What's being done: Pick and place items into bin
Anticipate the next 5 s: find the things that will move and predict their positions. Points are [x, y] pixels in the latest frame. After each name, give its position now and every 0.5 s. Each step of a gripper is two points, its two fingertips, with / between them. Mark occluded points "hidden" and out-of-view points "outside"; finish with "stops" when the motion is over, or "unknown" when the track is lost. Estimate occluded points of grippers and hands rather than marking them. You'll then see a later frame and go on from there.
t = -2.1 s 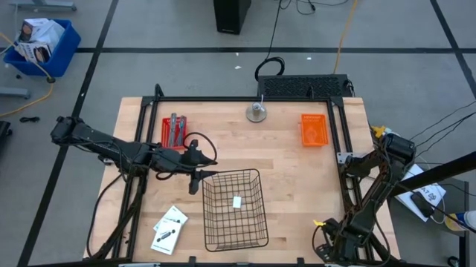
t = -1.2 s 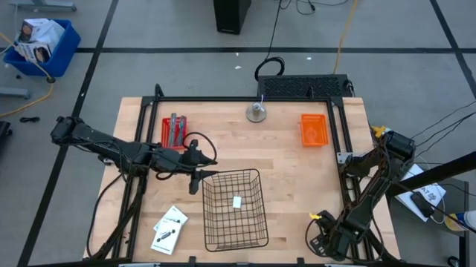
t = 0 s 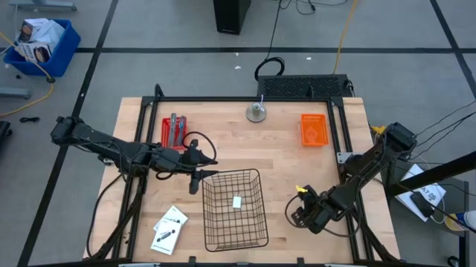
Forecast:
small white box: [237, 202] [237, 202] [237, 202] [237, 202] [237, 202] [237, 202] [237, 202] [237, 202] [233, 201] [220, 199] [222, 200]
small white box: hidden [306, 194] [306, 192] [306, 191] [306, 191] [304, 191] [294, 188] [268, 186] [249, 197] [248, 209] [248, 209]
robot's left gripper: [219, 164]/[219, 172] [220, 165]/[220, 173] [222, 166]/[223, 174] [222, 166]/[223, 174] [223, 167]/[223, 176] [223, 167]/[223, 176] [223, 167]/[223, 176] [223, 167]/[223, 176] [223, 167]/[223, 176] [221, 170]/[220, 178] [209, 196]/[206, 204]
robot's right gripper: [300, 208]/[307, 203] [299, 203]/[303, 199] [308, 192]/[312, 188] [301, 192]/[309, 184] [301, 197]/[310, 188] [302, 197]/[308, 192] [289, 193]/[294, 189] [266, 190]/[267, 182] [242, 202]/[243, 192] [237, 209]/[237, 194] [238, 223]/[236, 208]

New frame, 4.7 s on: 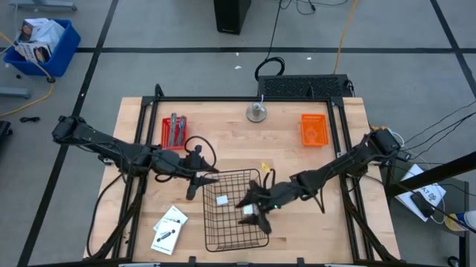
flat white printed package: [167, 237] [167, 237] [167, 237] [167, 237] [167, 237] [167, 237] [167, 237] [167, 236] [172, 231] [182, 217] [188, 202]
flat white printed package: [170, 222] [170, 222] [170, 222] [170, 222] [170, 222] [170, 222] [170, 222] [171, 221] [175, 216] [184, 203] [189, 190]
robot's left gripper: [220, 174]/[219, 182] [200, 199]/[198, 207] [183, 199]/[184, 204] [172, 223]/[173, 229] [165, 231]/[166, 237] [160, 236]/[162, 243] [165, 234]/[166, 238] [165, 232]/[165, 232] [169, 222]/[169, 223] [179, 209]/[180, 209] [186, 194]/[186, 194]
robot's right gripper: [238, 222]/[235, 208] [239, 221]/[238, 205] [247, 219]/[246, 203] [247, 218]/[246, 203] [236, 226]/[233, 211] [231, 224]/[229, 208] [232, 224]/[229, 208] [232, 223]/[230, 208] [232, 224]/[230, 208] [233, 210]/[234, 195] [243, 191]/[248, 178]

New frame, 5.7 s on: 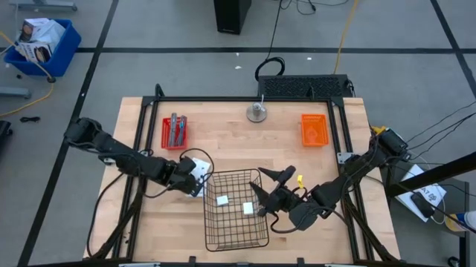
flat white printed package: [196, 182] [195, 170] [205, 163] [211, 159] [211, 159] [211, 159] [211, 159] [215, 159] [219, 158] stops
flat white printed package: [196, 171] [196, 160] [205, 154] [210, 151] [210, 151] [210, 151] [210, 151] [214, 150] stops
robot's left gripper: [190, 178]/[190, 178] [189, 167]/[189, 167] [202, 161]/[202, 161] [211, 155]/[211, 155] [216, 156]/[216, 156] [202, 153]/[202, 153] [198, 157]/[198, 157] [200, 158]/[200, 158] [208, 157]/[208, 157] [213, 157]/[213, 157] [215, 158]/[215, 159]
robot's right gripper: [251, 181]/[259, 168] [251, 180]/[259, 167] [250, 177]/[258, 164] [250, 177]/[258, 164] [248, 170]/[256, 157] [252, 147]/[256, 140] [252, 134]/[255, 132] [257, 141]/[261, 139] [256, 142]/[259, 140] [259, 147]/[262, 145] [254, 152]/[257, 149]

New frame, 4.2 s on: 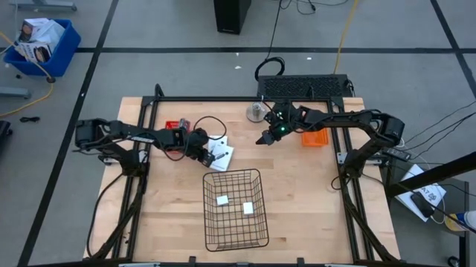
robot's left gripper: [208, 157]/[209, 158] [213, 157]/[214, 157] [214, 159]/[215, 160] [214, 161]/[214, 161] [219, 157]/[219, 157] [221, 161]/[221, 161] [217, 157]/[218, 158] [218, 157]/[218, 158] [220, 156]/[221, 156] [226, 158]/[227, 158] [226, 157]/[227, 157]
robot's right gripper: [256, 143]/[259, 141] [260, 150]/[263, 148] [249, 153]/[251, 151] [247, 152]/[249, 150] [247, 152]/[249, 150] [247, 152]/[249, 150] [247, 152]/[249, 151] [246, 150]/[248, 149] stops

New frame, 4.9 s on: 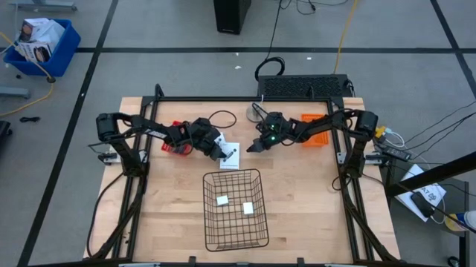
flat white printed package: [230, 156] [230, 156] [230, 156] [230, 156] [230, 156] [234, 154] [251, 145] [275, 134] [290, 132] [306, 130] [310, 130]
robot's right gripper: [246, 150]/[249, 149] [241, 145]/[243, 143] [245, 147]/[248, 146] [236, 149]/[239, 148] [232, 155]/[234, 152] [233, 153]/[233, 153] [250, 145]/[251, 144] [285, 125]/[286, 125] [308, 117]/[309, 116] [315, 120]/[317, 119] [307, 126]/[308, 126]

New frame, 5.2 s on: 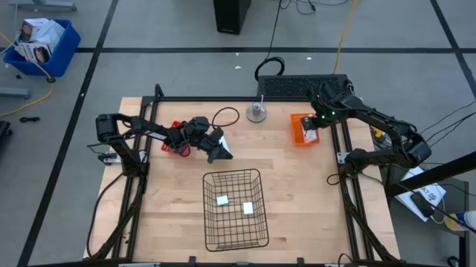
flat white printed package: [309, 131] [299, 130] stops
robot's left gripper: [233, 158]/[233, 158] [233, 158]/[233, 159] [233, 158]/[233, 159] [230, 161]/[230, 162] [214, 147]/[215, 147] [204, 146]/[204, 146] [205, 150]/[205, 150] [210, 149]/[210, 149] stops
robot's right gripper: [308, 127]/[312, 127] [301, 122]/[308, 121] [290, 116]/[294, 114] [267, 128]/[270, 123] [260, 127]/[262, 123] [256, 135]/[257, 132] [257, 136]/[259, 133] [253, 140]/[255, 138] stops

